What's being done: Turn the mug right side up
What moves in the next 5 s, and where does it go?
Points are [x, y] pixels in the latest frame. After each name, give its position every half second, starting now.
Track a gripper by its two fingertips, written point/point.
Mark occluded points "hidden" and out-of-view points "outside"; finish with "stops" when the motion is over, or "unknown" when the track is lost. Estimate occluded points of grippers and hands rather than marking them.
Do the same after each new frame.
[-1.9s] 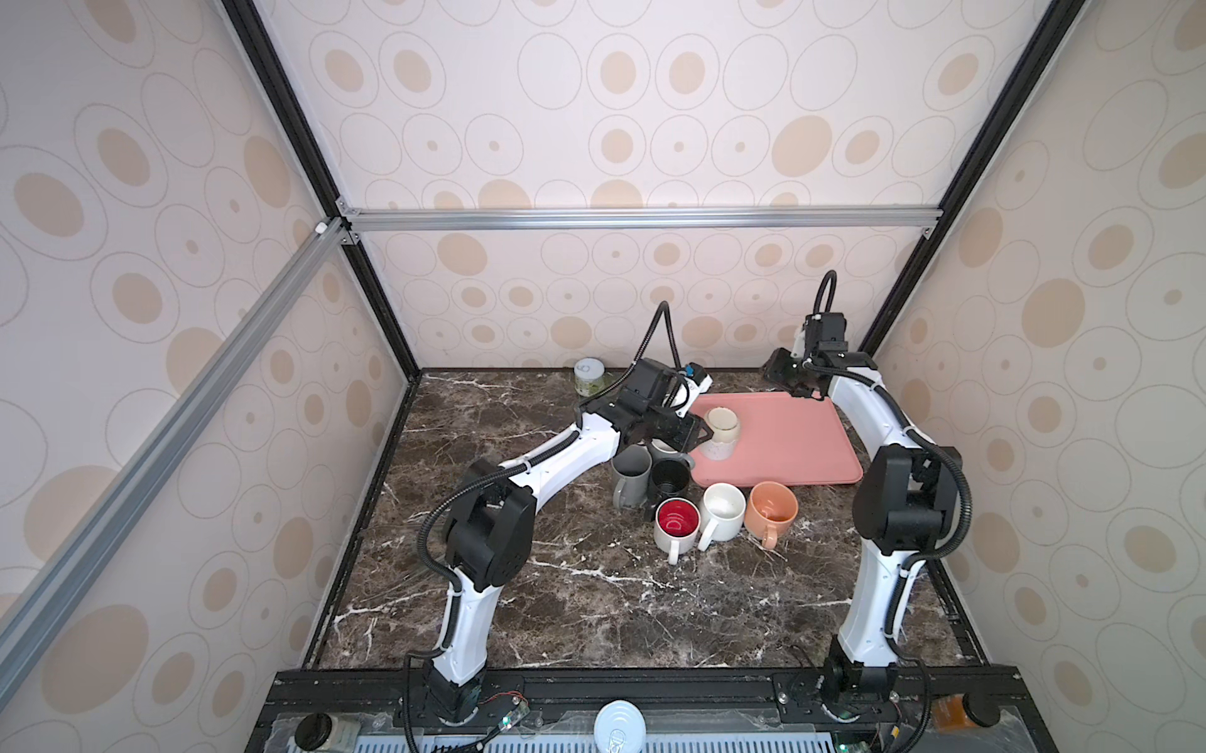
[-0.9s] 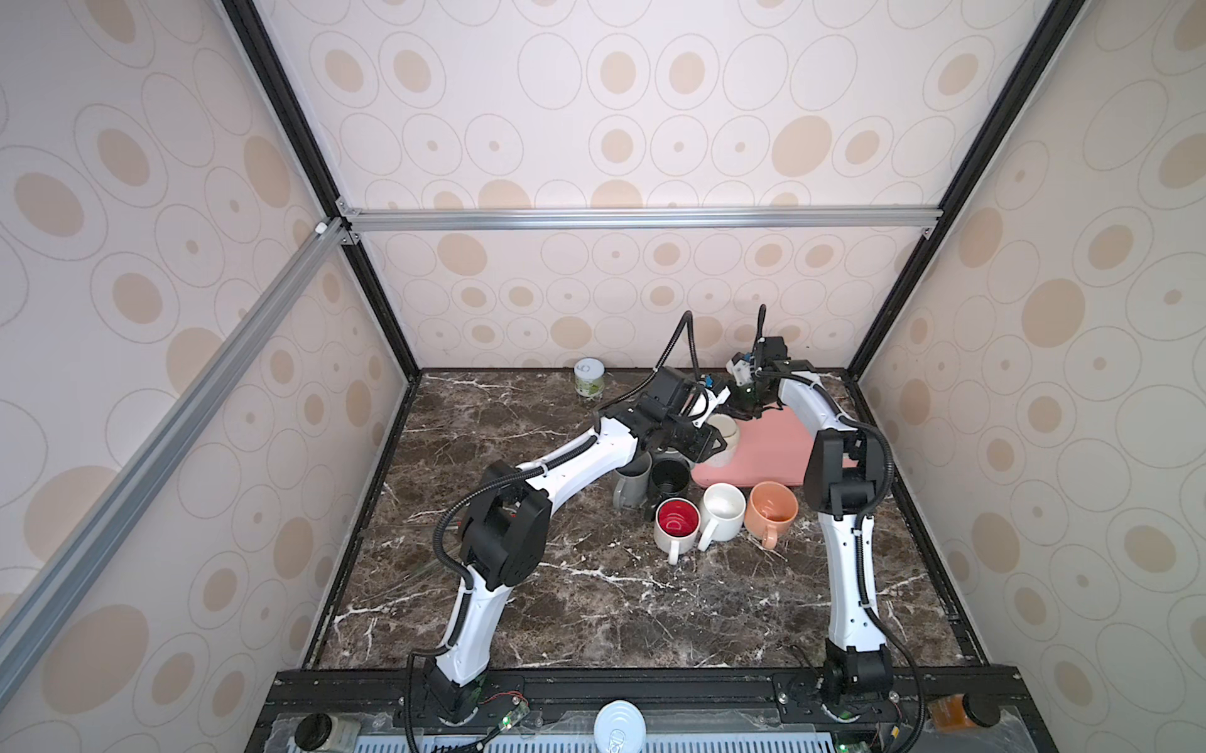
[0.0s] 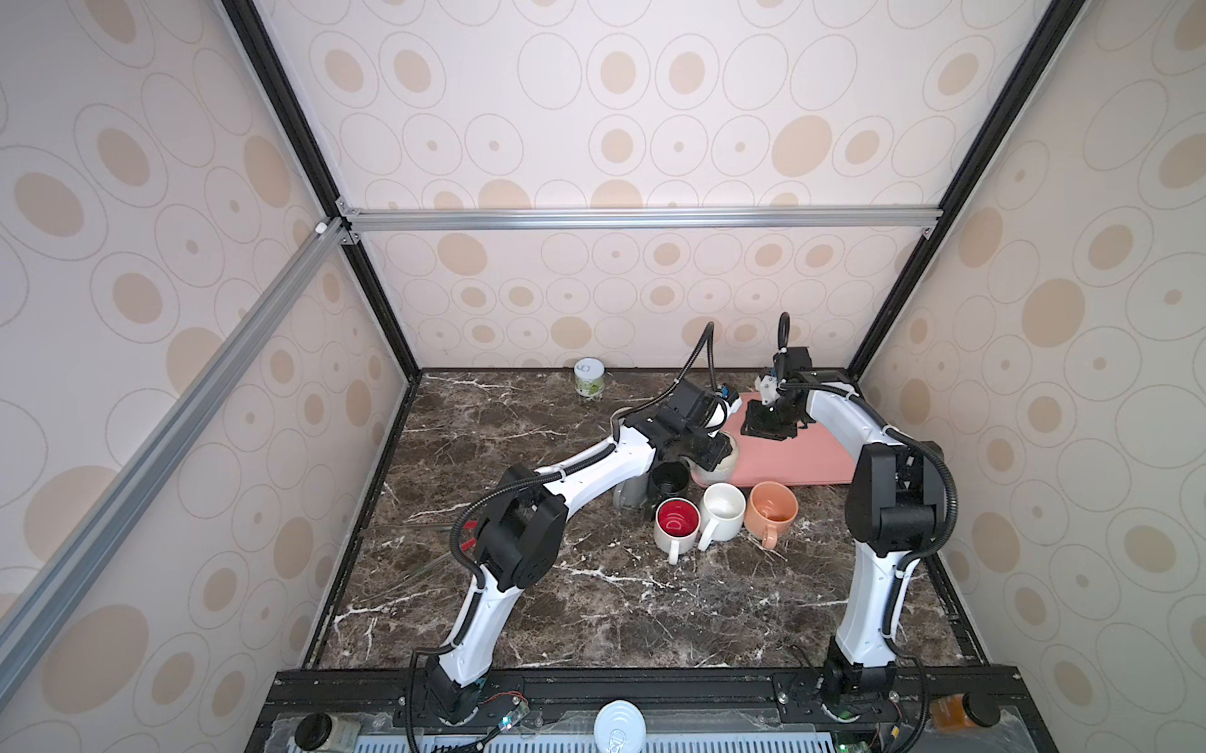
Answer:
wide white mug: [714, 457] [714, 453] [728, 449] [750, 453] [759, 456] [759, 456] [758, 451] [758, 444] [760, 439] [761, 436] [758, 429]
robot's left gripper: [720, 444]/[730, 452] [715, 458]/[725, 466] [715, 460]/[724, 466] [730, 443]/[740, 449] [728, 460]/[737, 466] [755, 460]/[764, 466] [742, 449]/[751, 454] [734, 439]/[744, 445] [710, 420]/[720, 425] [698, 414]/[708, 419] [691, 407]/[702, 411]
robot's right gripper: [743, 428]/[756, 430] [724, 397]/[737, 399] [716, 415]/[728, 418] [758, 422]/[770, 426] [775, 426]/[789, 430] [778, 457]/[792, 462] [776, 463]/[790, 468] [757, 456]/[775, 460] [754, 455]/[768, 458] [760, 451]/[767, 452] [759, 440]/[766, 441]

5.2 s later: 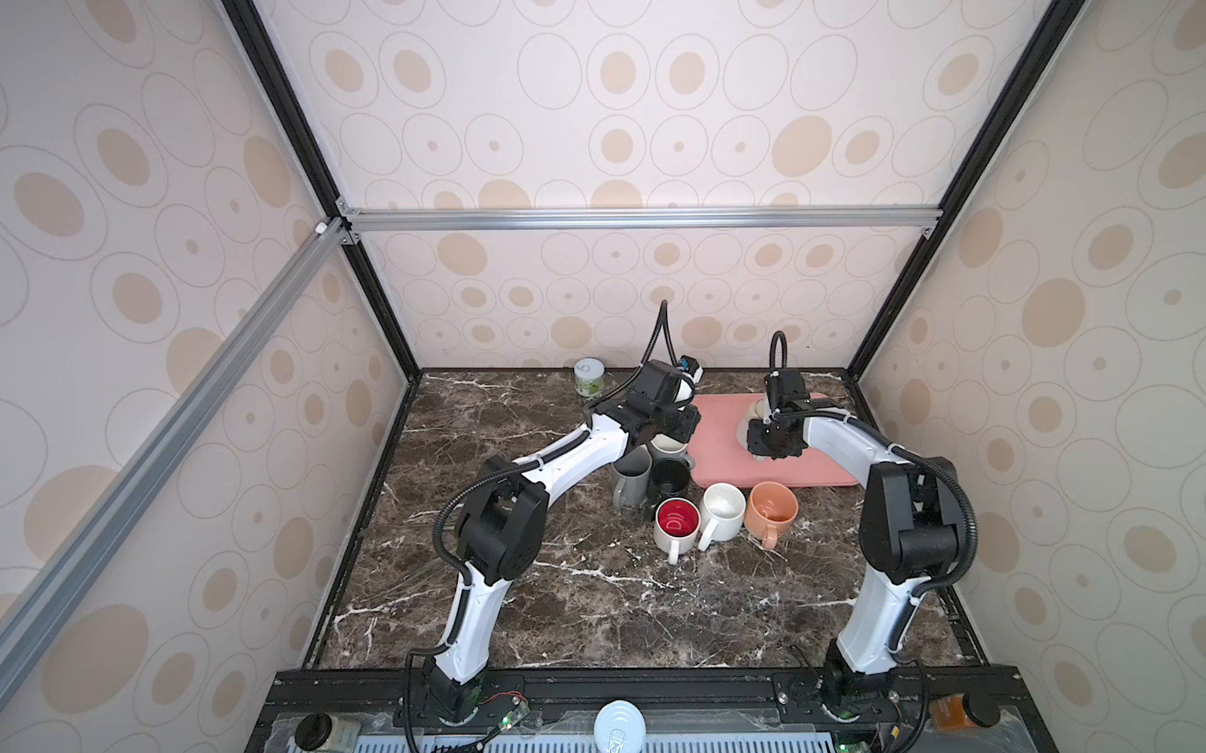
wide white mug: [757, 425] [745, 404] [719, 378] [690, 363] [667, 363] [654, 361] [616, 368] [577, 379] [565, 440] [582, 483] [607, 509]
robot's left gripper: [687, 412]/[698, 417] [653, 386]/[677, 393] [631, 377]/[655, 382] [643, 369]/[658, 372] [651, 368]/[658, 367] [652, 362]/[652, 362] [642, 367]/[642, 367] [580, 376]/[582, 375] [559, 450]/[562, 451] [618, 507]/[621, 508] [628, 523]/[630, 524]
robot's right gripper: [757, 441]/[763, 442] [745, 420]/[752, 422] [718, 394]/[723, 397] [686, 385]/[690, 387] [666, 389]/[669, 392] [660, 386]/[663, 388] [655, 385]/[663, 391] [688, 391]/[705, 394] [713, 418]/[736, 421] [718, 426]/[742, 429] [730, 431]/[755, 434]

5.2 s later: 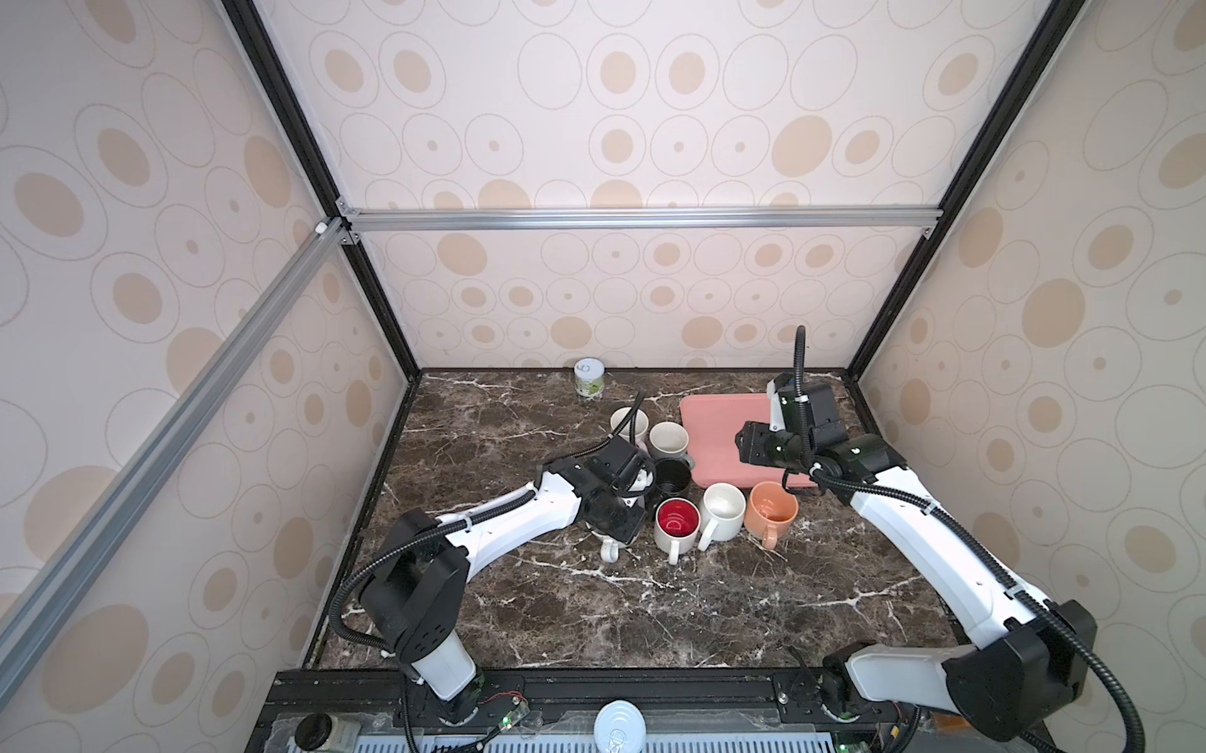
robot's left gripper: [630, 527]/[632, 529] [629, 519]/[641, 526] [620, 490]/[643, 505] [538, 436]/[580, 451] [471, 444]/[517, 438] [441, 462]/[488, 449] stops
robot's right gripper: [738, 435]/[764, 438] [772, 447]/[809, 452] [802, 452]/[857, 464] [824, 461]/[872, 482] [826, 459]/[871, 479] [808, 470]/[850, 485] [804, 465]/[845, 478] [797, 462]/[839, 472] [829, 447]/[863, 464] [809, 502]/[816, 506] [787, 506]/[791, 508]

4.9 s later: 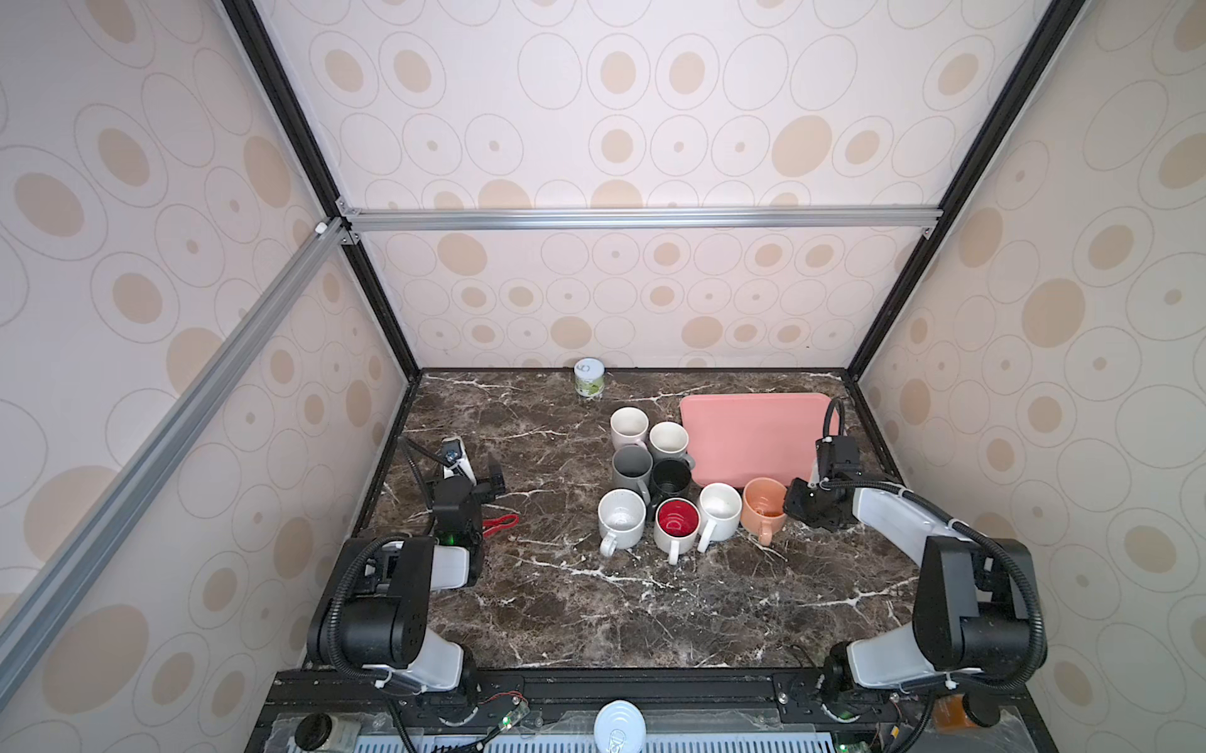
orange mug: [765, 506] [761, 501] [759, 499] [759, 499] [759, 499] [759, 498] [753, 495] [746, 493] stops
robot's left gripper: [440, 466]/[488, 456] [440, 466]/[488, 457] [441, 465]/[489, 457] [442, 465]/[490, 456] [444, 466]/[491, 457] [444, 466]/[491, 457] [444, 466]/[491, 457] [444, 465]/[492, 457] [445, 466]/[492, 458] [456, 452]/[502, 448] [473, 470]/[516, 471]
robot's right gripper: [790, 506]/[794, 508] [782, 504]/[786, 506] [797, 478]/[813, 484] [776, 480]/[810, 477] [792, 474]/[829, 474] [797, 483]/[832, 486] [779, 479]/[814, 476] [772, 473]/[805, 468] [768, 469]/[800, 463] stops

